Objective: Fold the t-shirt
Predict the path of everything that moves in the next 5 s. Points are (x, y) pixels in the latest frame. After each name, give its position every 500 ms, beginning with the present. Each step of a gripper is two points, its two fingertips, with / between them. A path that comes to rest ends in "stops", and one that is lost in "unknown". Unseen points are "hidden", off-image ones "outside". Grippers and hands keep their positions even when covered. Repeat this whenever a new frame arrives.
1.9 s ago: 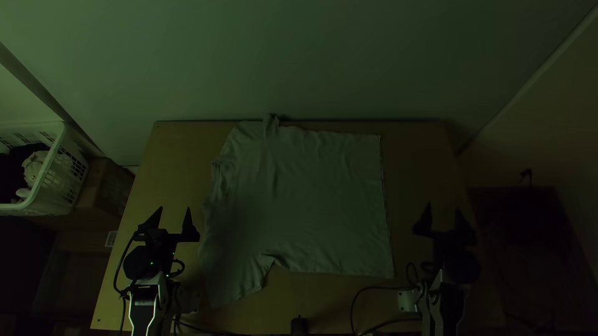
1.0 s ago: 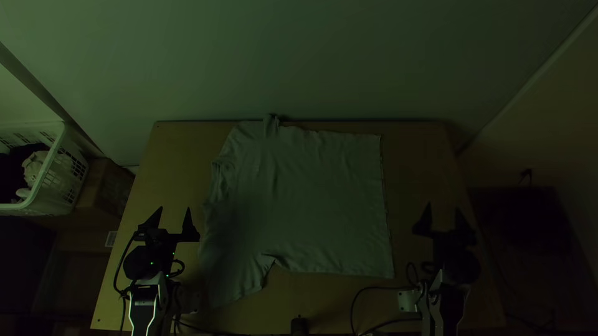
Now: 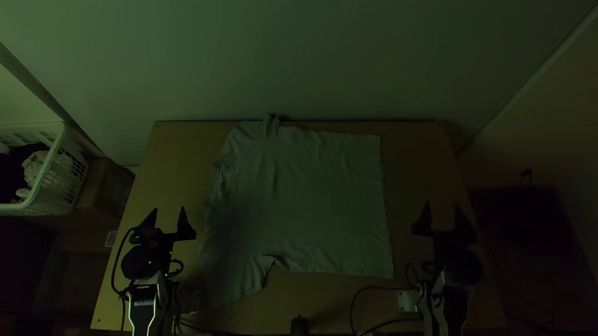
robot's left gripper: (156, 209)/(186, 207) (145, 180)/(178, 179) (150, 129)/(183, 129) (177, 102)/(206, 103) (199, 105)/(224, 104) (212, 118)/(235, 117) (219, 128)/(240, 128) stops
robot's right gripper: (425, 199)/(456, 204) (439, 170)/(475, 173) (433, 131)/(468, 132) (408, 112)/(440, 112) (392, 111)/(421, 111) (380, 116)/(405, 118) (376, 120)/(401, 122) (375, 121)/(399, 124) (369, 125)/(391, 129) (366, 133)/(387, 137) (364, 135)/(384, 139)

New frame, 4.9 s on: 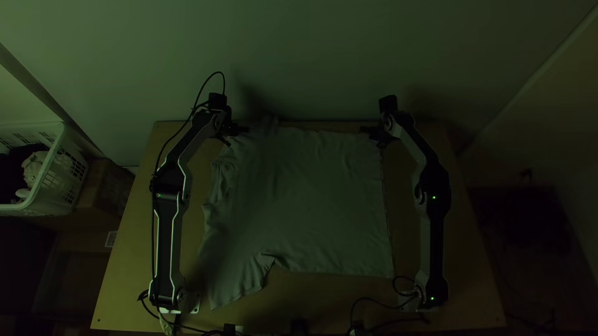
grey t-shirt: (292, 205) (292, 204) (292, 202) (292, 201) (292, 204) (292, 209) (292, 215) stops
robot's left gripper: (222, 129)/(243, 131) (221, 127)/(242, 129) (213, 121)/(234, 121) (221, 125)/(221, 125) (216, 136)/(216, 136) (210, 149)/(210, 149) (210, 168)/(210, 168) (199, 184)/(223, 184) (190, 190)/(216, 191) (182, 230)/(210, 232) (186, 262)/(215, 260)
robot's right gripper: (365, 135)/(386, 139) (365, 127)/(386, 131) (366, 122)/(387, 126) (369, 127)/(391, 130) (370, 136)/(393, 139) (373, 147)/(397, 149) (376, 169)/(401, 170) (381, 181)/(406, 182) (393, 181)/(422, 184) (395, 201)/(425, 205) (389, 212)/(418, 215)

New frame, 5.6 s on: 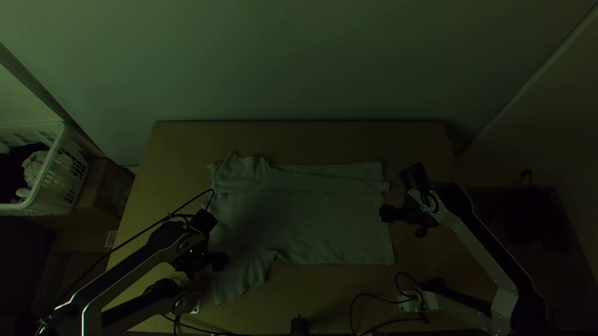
grey t-shirt: (292, 217) (292, 217) (293, 216) (293, 215) (293, 208) (293, 197) (293, 189) stops
robot's left gripper: (195, 269)/(222, 269) (199, 268)/(226, 270) (199, 260)/(226, 261) (195, 256)/(222, 254) (194, 239)/(220, 237) (188, 218)/(215, 214) (190, 193)/(216, 189) (194, 175)/(218, 170) (198, 162)/(219, 154) (195, 169)/(210, 162) (197, 185)/(210, 180)
robot's right gripper: (385, 217)/(413, 220) (383, 237)/(411, 239) (378, 256)/(405, 254) (374, 264)/(400, 260) (376, 248)/(402, 245) (377, 220)/(404, 219) (374, 192)/(399, 193) (369, 173)/(393, 174) (382, 160)/(406, 163) (380, 144)/(405, 148) (387, 133)/(413, 137)

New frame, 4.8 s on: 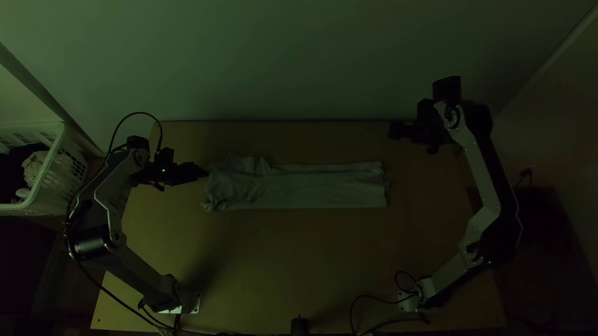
grey t-shirt: (292, 185) (292, 185) (294, 185) (297, 185) (277, 185) (245, 184) (229, 181) (246, 183) (263, 185) (274, 186) (275, 187)
robot's left gripper: (195, 179)/(209, 174) (203, 191)/(214, 186) (222, 192)/(232, 187) (233, 188)/(251, 186) (222, 188)/(242, 188) (165, 182)/(189, 180) (159, 162)/(186, 168) (218, 158)/(242, 171) (260, 174)/(281, 188) (304, 185)/(325, 199) (302, 177)/(326, 185)
robot's right gripper: (385, 135)/(410, 139) (388, 137)/(414, 141) (385, 140)/(412, 144) (382, 148)/(409, 151) (381, 154)/(406, 157) (381, 156)/(406, 159) (387, 158)/(412, 162) (398, 160)/(424, 166) (404, 169)/(430, 176) (402, 184)/(427, 190) (403, 178)/(429, 184)

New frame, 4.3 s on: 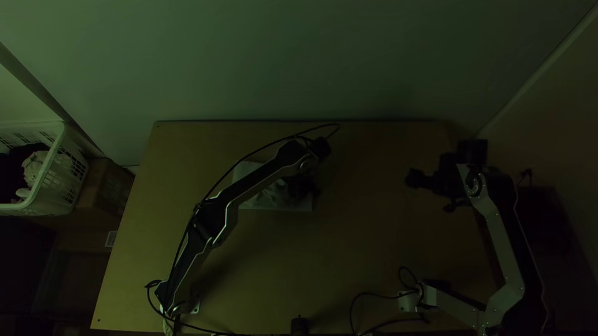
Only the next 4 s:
robot's left gripper: (284, 178)/(305, 193) (309, 190)/(332, 199) (277, 149)/(303, 154) (178, 118)/(208, 118) (110, 136)/(146, 132) (116, 189)/(150, 183) (130, 203)/(161, 196) (141, 208)/(170, 202) (141, 209)/(169, 202)
robot's right gripper: (403, 178)/(428, 185) (402, 183)/(427, 189) (416, 154)/(444, 158) (442, 114)/(479, 113) (471, 125)/(519, 123) (450, 171)/(493, 171) (429, 188)/(465, 189) (428, 202)/(460, 205) (431, 203)/(463, 208)

